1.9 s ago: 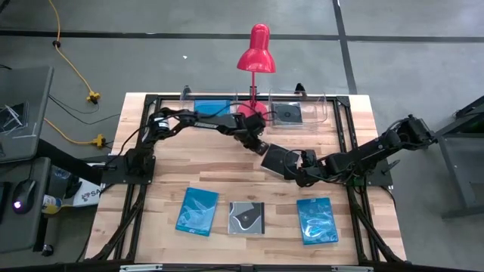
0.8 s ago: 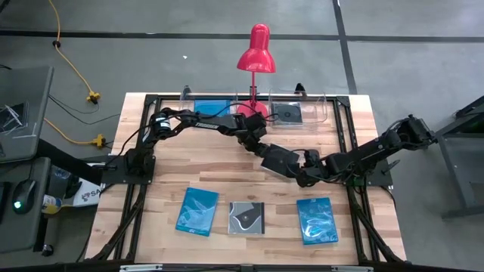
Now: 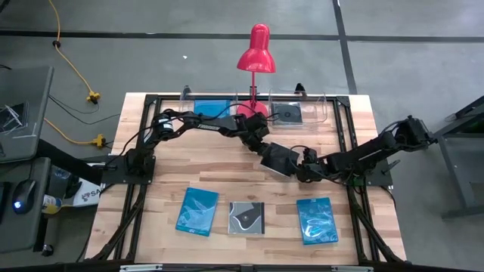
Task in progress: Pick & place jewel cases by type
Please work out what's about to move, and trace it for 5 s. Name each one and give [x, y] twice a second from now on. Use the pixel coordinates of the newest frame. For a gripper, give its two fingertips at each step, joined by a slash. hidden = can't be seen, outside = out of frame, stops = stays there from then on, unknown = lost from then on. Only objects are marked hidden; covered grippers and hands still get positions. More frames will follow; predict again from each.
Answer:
robot's left gripper: [267, 160]/[272, 163] [268, 162]/[272, 164] [269, 163]/[272, 165] [271, 160]/[274, 163] [271, 161]/[273, 164] [270, 160]/[271, 161] [270, 160]/[270, 160] [269, 154]/[269, 154] [264, 155]/[264, 155] [263, 156]/[263, 156] [265, 162]/[265, 162]

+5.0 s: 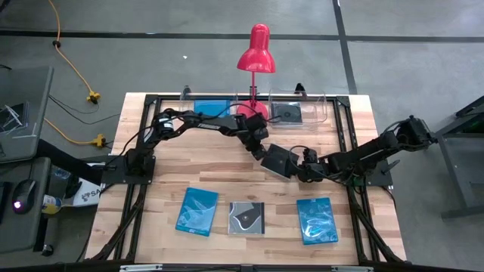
black CD jewel case: [280, 161] [280, 165] [280, 171] [281, 172] [281, 173] [276, 175] stops
robot's left gripper: [265, 162]/[265, 162] [267, 169]/[267, 169] [269, 176]/[269, 176] [270, 176]/[270, 176] [272, 174]/[272, 175] [270, 172]/[270, 175] [255, 162]/[257, 166] [253, 172]/[256, 177] [251, 178]/[254, 182] stops
robot's right gripper: [287, 170]/[295, 172] [288, 169]/[296, 171] [288, 169]/[296, 171] [288, 169]/[295, 171] [287, 170]/[295, 171] [288, 171]/[295, 172] [288, 170]/[296, 171] [288, 172]/[296, 172] [302, 167]/[307, 166] [300, 173]/[300, 173] [290, 176]/[290, 176]

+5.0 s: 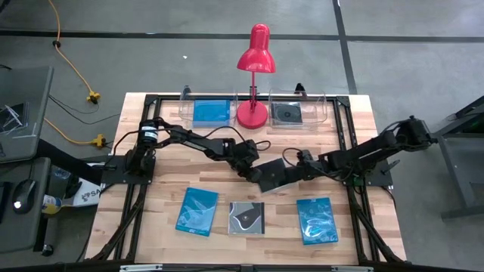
robot's left gripper: [254, 180]/[258, 183] [251, 178]/[255, 181] [251, 178]/[255, 181] [251, 178]/[255, 181] [251, 178]/[255, 182] [251, 178]/[255, 182] [251, 178]/[255, 182] [251, 178]/[255, 182] [253, 177]/[256, 181] [254, 176]/[257, 180] [249, 160]/[251, 165]
robot's right gripper: [290, 176]/[290, 176] [287, 177]/[287, 177] [286, 174]/[286, 174] [286, 173]/[286, 173] [283, 174]/[283, 174] [281, 176]/[284, 175] [278, 177]/[281, 175] [276, 172]/[280, 171] [272, 173]/[276, 172] stops

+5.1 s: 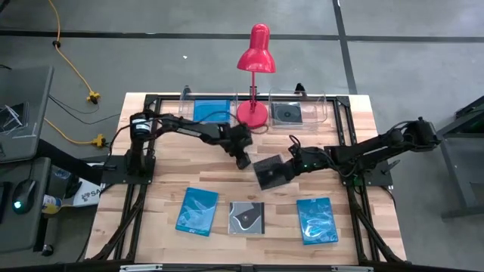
robot's left gripper: [245, 155]/[248, 160] [249, 152]/[250, 156] [251, 151]/[252, 156] [249, 151]/[251, 156] [250, 155]/[251, 161] [251, 160]/[250, 167] [254, 163]/[254, 170] [255, 169]/[253, 174] [256, 167]/[255, 173] [257, 165]/[256, 171] [257, 165]/[257, 167]

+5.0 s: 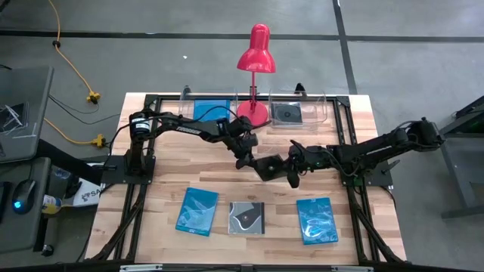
black CD jewel case: [270, 168] [270, 167] [270, 165] [271, 161] [276, 158] [289, 148] [302, 138] [316, 116] [316, 110] [317, 96] [324, 96]
robot's left gripper: [257, 165]/[257, 167] [257, 165]/[257, 166] [257, 165]/[257, 166] [257, 165]/[257, 166] [262, 162]/[262, 163] [275, 156]/[274, 158] [293, 137]/[292, 139] [302, 103]/[302, 105] [297, 96]/[296, 97] [298, 87]/[297, 87] [298, 85]/[298, 85]
robot's right gripper: [275, 167]/[275, 167] [275, 167]/[275, 167] [275, 168]/[277, 162] [283, 157]/[283, 149] [293, 140]/[294, 132] [308, 116]/[313, 111] [311, 117]/[318, 115] [304, 136]/[311, 133] [297, 148]/[304, 145] [291, 155]/[300, 152] [287, 161]/[296, 157]

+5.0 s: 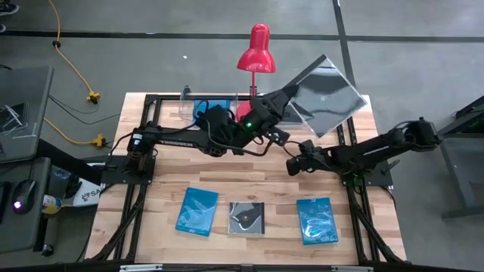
black CD jewel case: [324, 96] [321, 90] [317, 88] [310, 91] [305, 98] [300, 104] [295, 106] [293, 105] [292, 106] [288, 111] [287, 113]
robot's left gripper: [298, 85]/[298, 85] [296, 82]/[296, 82] [297, 77]/[297, 78] [292, 85]/[291, 86] [287, 90]/[287, 91] [285, 103]/[284, 104] [281, 100]/[280, 101] [278, 100]/[278, 101] [281, 102]/[280, 104] [281, 103]/[280, 107] [289, 90]/[287, 94]
robot's right gripper: [287, 161]/[296, 157] [286, 164]/[294, 160] [285, 165]/[293, 161] [284, 174]/[292, 171] [282, 191]/[289, 188] [282, 199]/[288, 195] [285, 208]/[289, 204] [288, 213]/[292, 209] stops

